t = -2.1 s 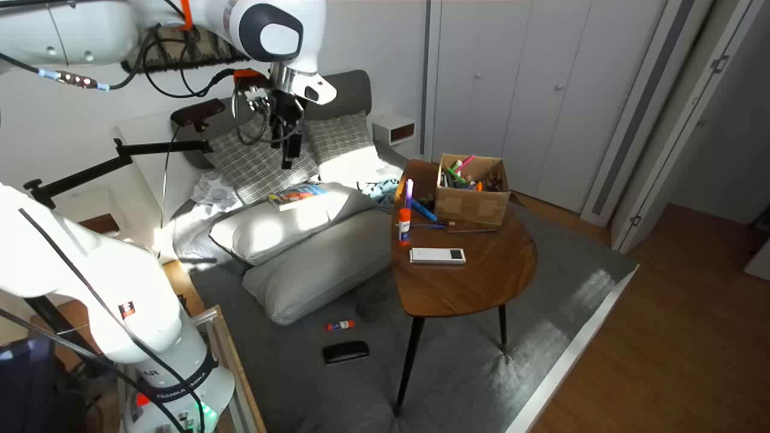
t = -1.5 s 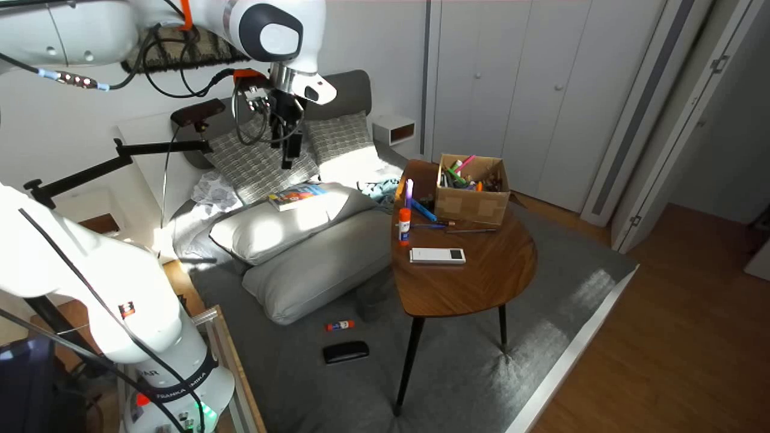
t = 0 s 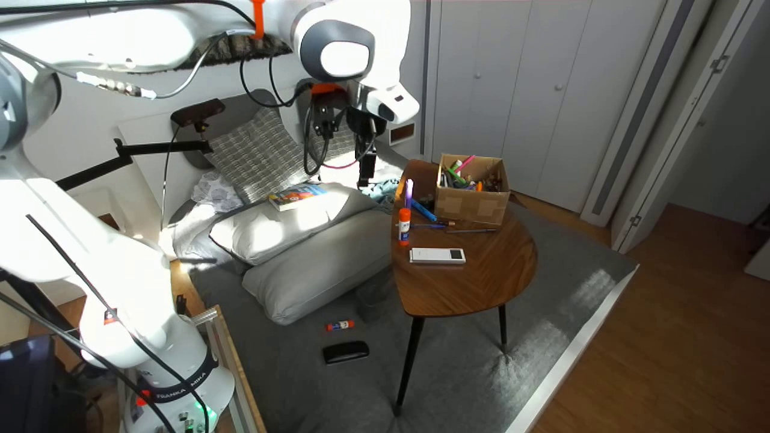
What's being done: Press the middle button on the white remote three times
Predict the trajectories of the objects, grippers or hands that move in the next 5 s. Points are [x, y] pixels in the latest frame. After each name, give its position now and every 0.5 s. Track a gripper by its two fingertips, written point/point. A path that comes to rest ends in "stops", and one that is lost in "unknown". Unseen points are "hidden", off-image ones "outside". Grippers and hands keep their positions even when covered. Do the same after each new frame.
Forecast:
gripper: [363, 186]/[360, 161] [405, 207]/[404, 183] [417, 213]/[415, 190] [420, 231]/[418, 215] [424, 247]/[423, 243] [425, 255]/[425, 254] stops

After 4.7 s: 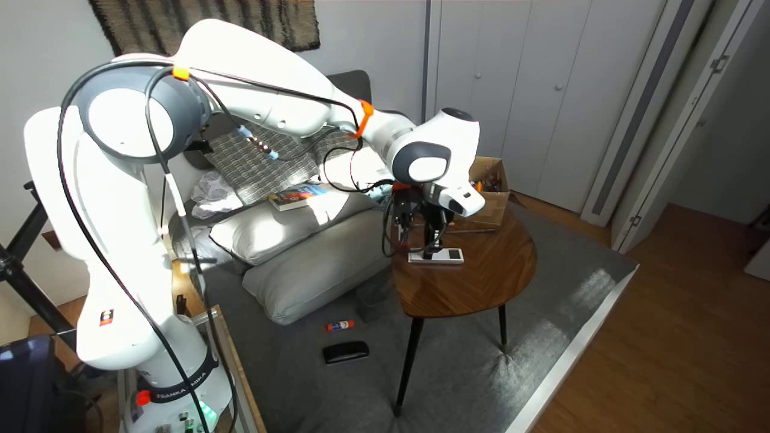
gripper: [428, 259]/[428, 259] [431, 257]/[431, 256] [427, 250]/[427, 250] [426, 254]/[426, 254] [427, 259]/[427, 258] [427, 258]/[427, 258] [429, 257]/[429, 257] [443, 242]/[443, 242] [439, 243]/[439, 243] [435, 249]/[435, 249] [431, 252]/[431, 252]

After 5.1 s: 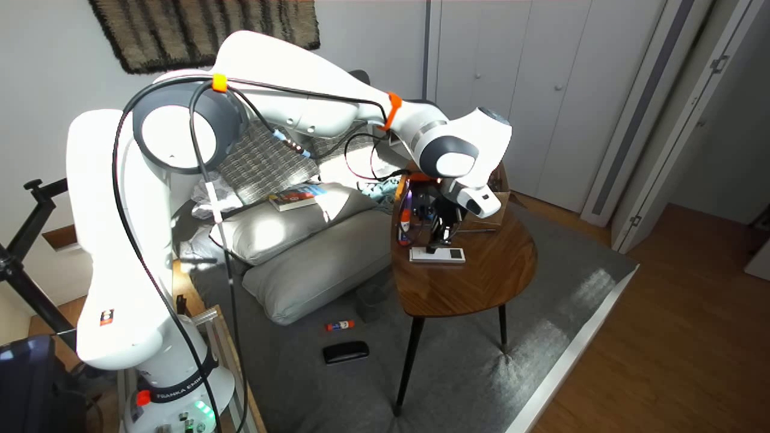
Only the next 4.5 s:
gripper: [430, 253]/[430, 253] [431, 255]/[431, 255] [431, 256]/[431, 255] [432, 255]/[432, 254] [441, 240]/[441, 240] [435, 234]/[435, 234] [414, 228]/[414, 228] [404, 218]/[403, 205] [404, 216]/[403, 191] [404, 216]/[403, 191]

